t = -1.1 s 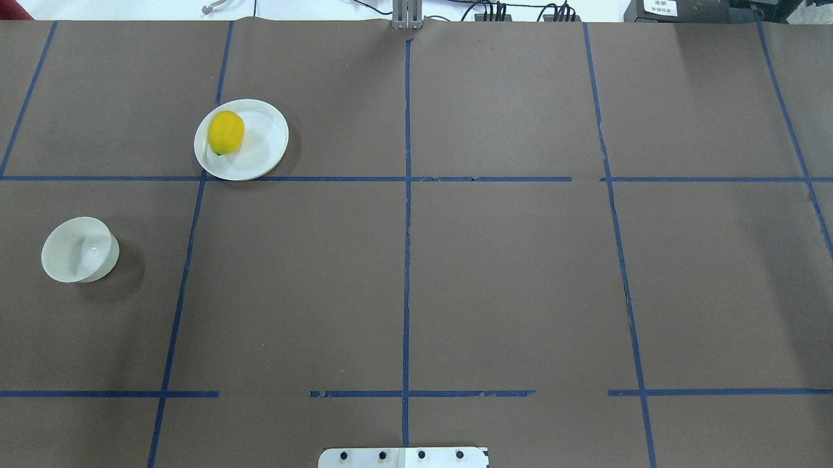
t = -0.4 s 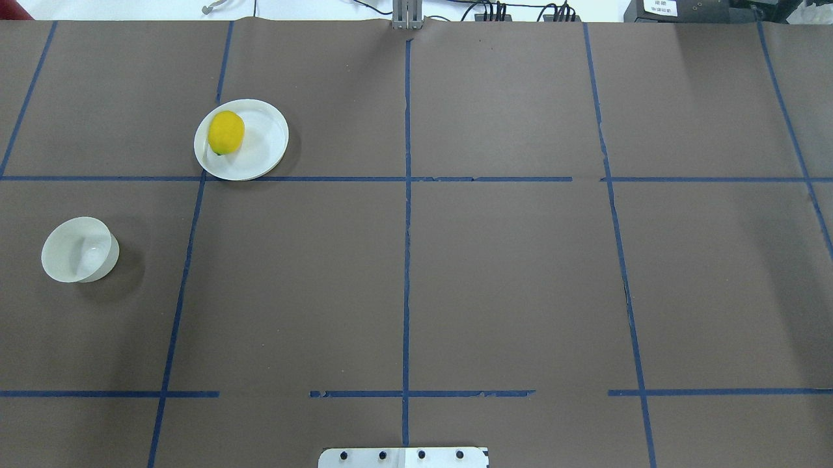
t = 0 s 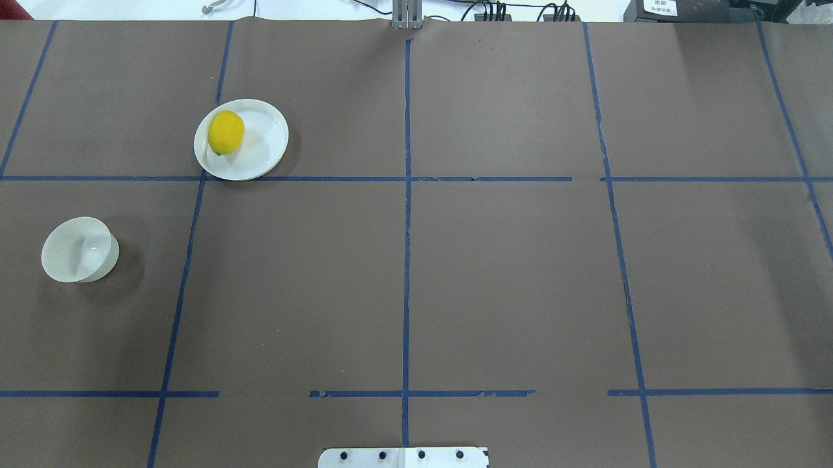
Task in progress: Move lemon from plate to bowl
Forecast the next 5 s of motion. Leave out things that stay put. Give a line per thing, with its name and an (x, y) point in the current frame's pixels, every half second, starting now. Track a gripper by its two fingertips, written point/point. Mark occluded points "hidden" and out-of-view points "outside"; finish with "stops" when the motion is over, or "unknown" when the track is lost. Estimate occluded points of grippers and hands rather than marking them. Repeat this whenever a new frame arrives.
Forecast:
yellow lemon: (226, 133) (226, 133) (226, 133) (226, 133) (226, 133) (226, 133) (210, 121) (166, 113) (66, 148) (29, 190) (48, 221)
black robot gripper: outside (21, 133)/(55, 132) (127, 114)/(179, 114) (167, 111)/(216, 108) (197, 127)/(245, 126) (204, 135)/(247, 135) (189, 126)/(232, 127) (145, 117)/(191, 119) (44, 157)/(94, 158) (6, 198)/(58, 197) (24, 228)/(74, 226)

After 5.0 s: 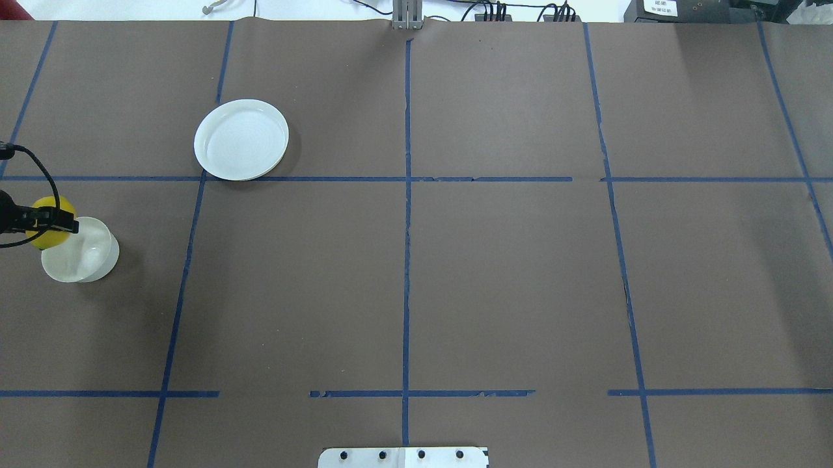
yellow lemon: (49, 222) (69, 239) (82, 254) stops
black robot gripper: (26, 229)/(75, 227) (44, 243)/(91, 242) (44, 250)/(95, 248) (12, 250)/(68, 248) outside outside outside outside outside outside outside

